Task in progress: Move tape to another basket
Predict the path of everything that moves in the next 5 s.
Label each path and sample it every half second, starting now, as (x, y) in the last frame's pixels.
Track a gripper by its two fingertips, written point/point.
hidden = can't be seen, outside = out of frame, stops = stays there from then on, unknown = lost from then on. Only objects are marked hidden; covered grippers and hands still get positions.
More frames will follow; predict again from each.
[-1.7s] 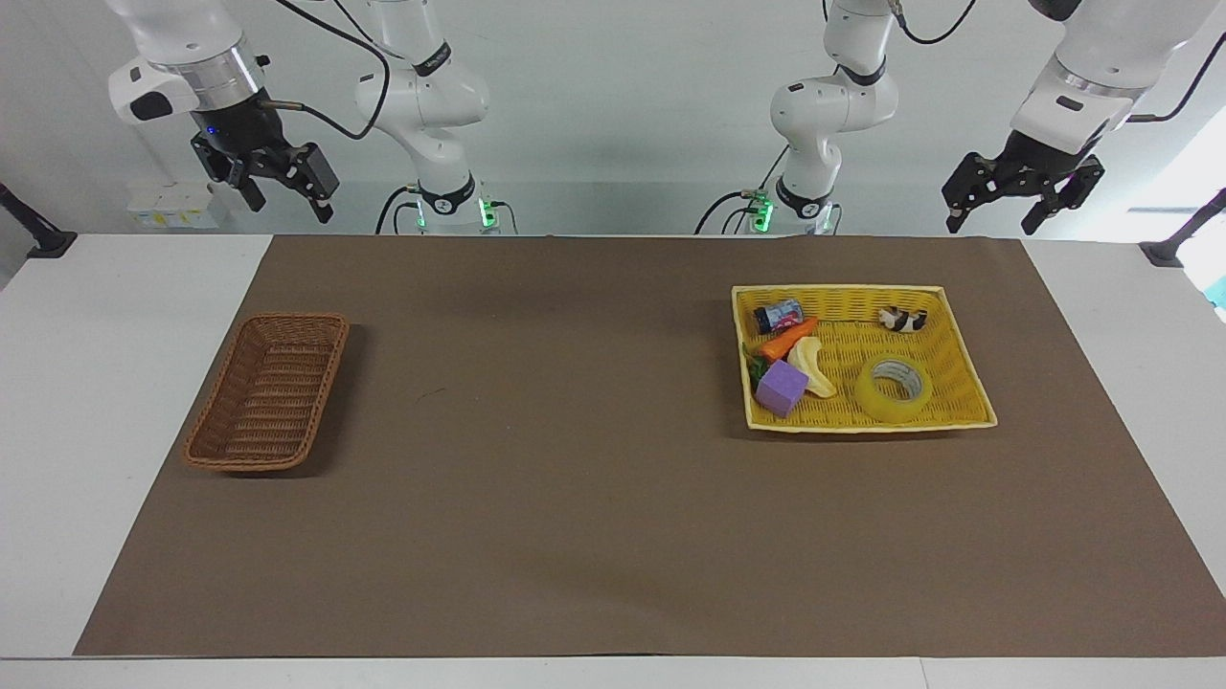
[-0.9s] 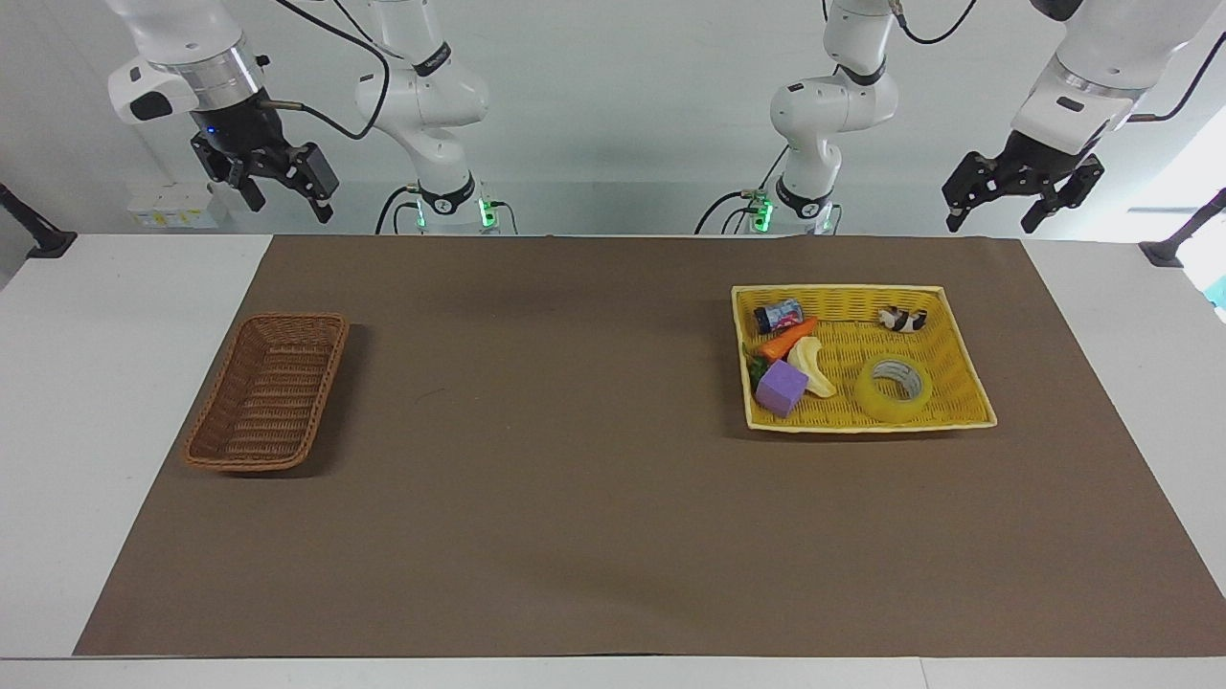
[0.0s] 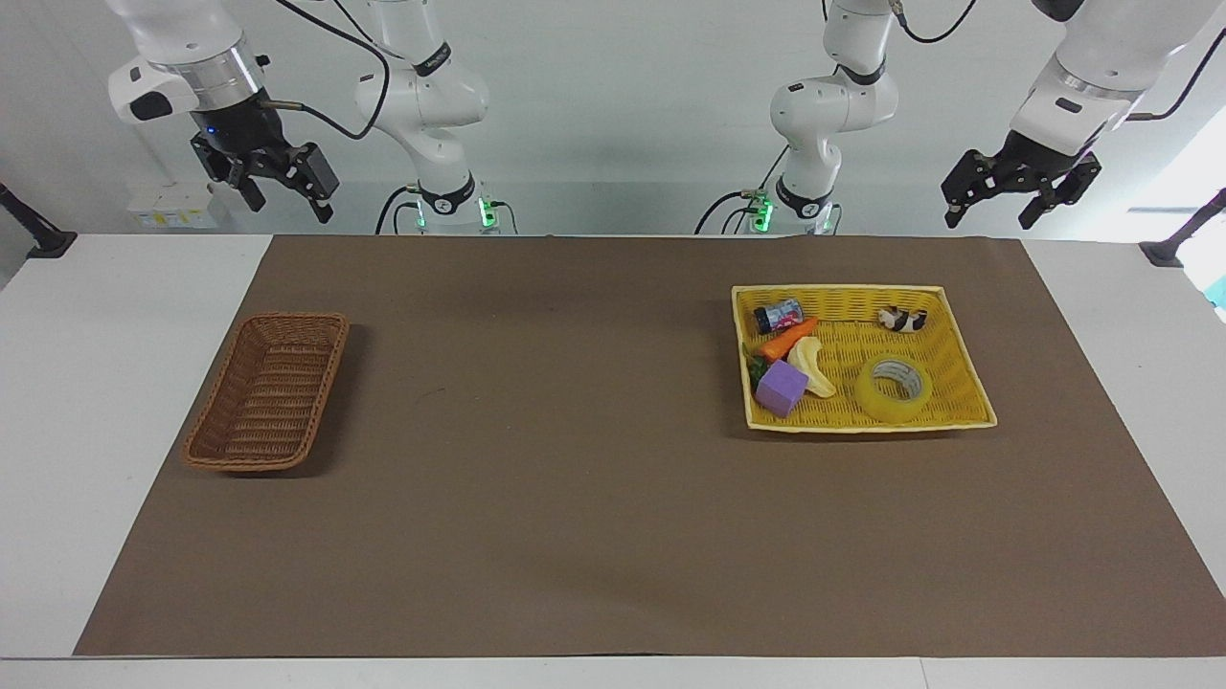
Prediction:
yellow tape roll: (893, 389) (893, 389) (893, 389) (893, 389) (893, 389) (893, 389) (895, 383) (903, 362) (898, 341) (816, 332) (731, 303)
robot's left gripper: (955, 222)/(1024, 222) (959, 224)/(1026, 223) (963, 246)/(1028, 246) (942, 298)/(1003, 298) (923, 336)/(978, 336) (902, 375)/(944, 377) (906, 382)/(920, 382) (924, 367)/(936, 368) (920, 345)/(933, 346) (836, 336)/(849, 336) (735, 309)/(748, 309)

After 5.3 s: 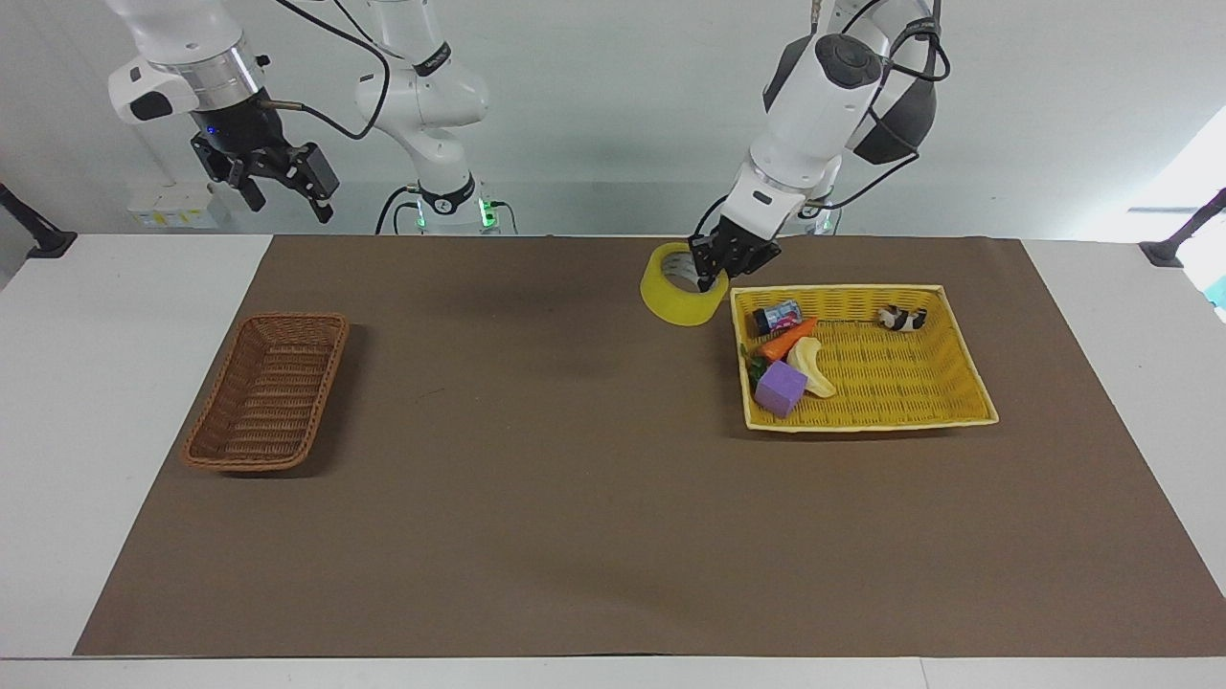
yellow tape roll: (684, 283) (623, 254) (615, 251) (615, 251) (615, 251) (615, 251) (606, 250) (571, 249) (516, 250) (384, 258) (287, 282)
robot's left gripper: (702, 289)/(715, 288) (638, 258)/(650, 259) (635, 259)/(648, 259) (635, 259)/(648, 260) (635, 259)/(647, 260) (634, 259)/(646, 259) (628, 256)/(641, 257) (610, 248)/(639, 252) (661, 235)/(710, 237) (773, 280)/(811, 266) (895, 288)/(947, 281)
robot's right gripper: (262, 206)/(325, 217) (262, 206)/(325, 217) (269, 209)/(333, 216) (392, 236)/(459, 222) (508, 263)/(564, 234) (545, 274)/(596, 244) (556, 272)/(603, 241) (573, 264)/(585, 257) (543, 265)/(544, 265) (340, 270)/(341, 270) (278, 323)/(279, 323)

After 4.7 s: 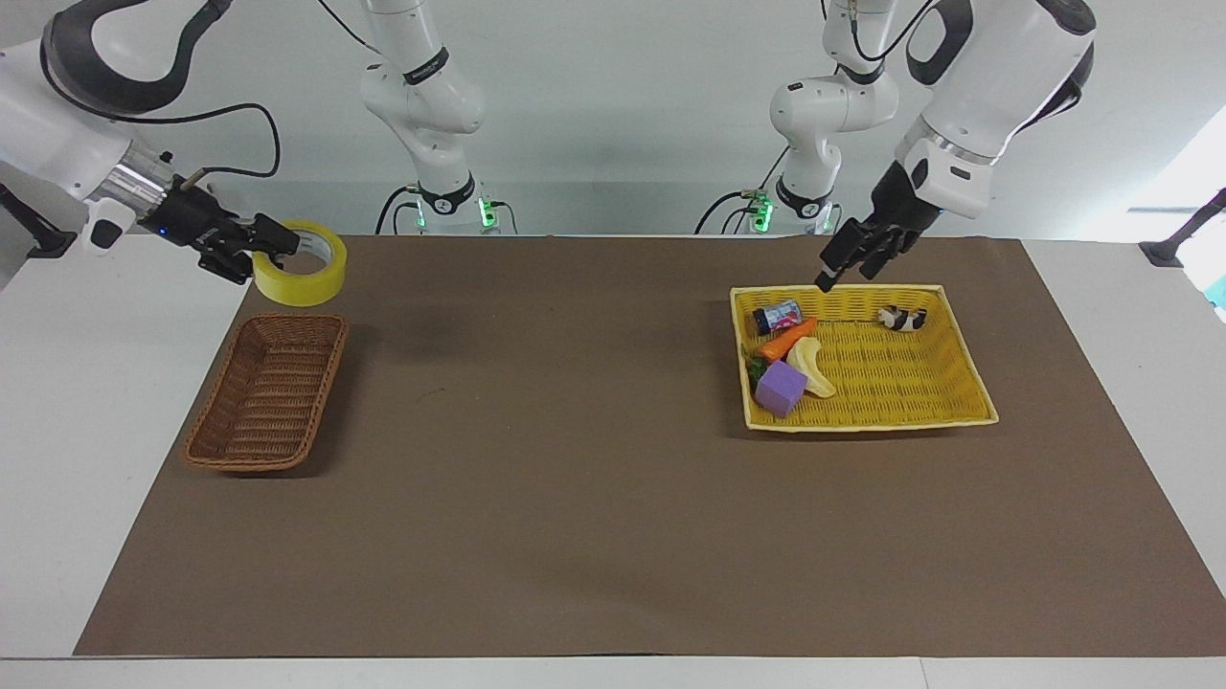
yellow tape roll: (299, 264) (277, 297) (258, 330) (266, 352) (267, 361) (267, 370) (257, 379) stops
robot's left gripper: (827, 288)/(868, 276) (924, 274)/(986, 268) (946, 262)/(1014, 257) (950, 268)/(1018, 263) (950, 268)/(1018, 263) (931, 267)/(999, 264) (924, 266)/(993, 264) (950, 265)/(1018, 261) (964, 266)/(1031, 259) stops
robot's right gripper: (292, 278)/(292, 278) (282, 342)/(283, 342) (250, 340)/(250, 339) (259, 362)/(260, 361) (250, 371)/(266, 365) (238, 374)/(272, 357) (198, 374)/(246, 352) (208, 348)/(281, 336) (284, 276)/(353, 279) (286, 204)/(352, 208) (245, 227)/(311, 231)

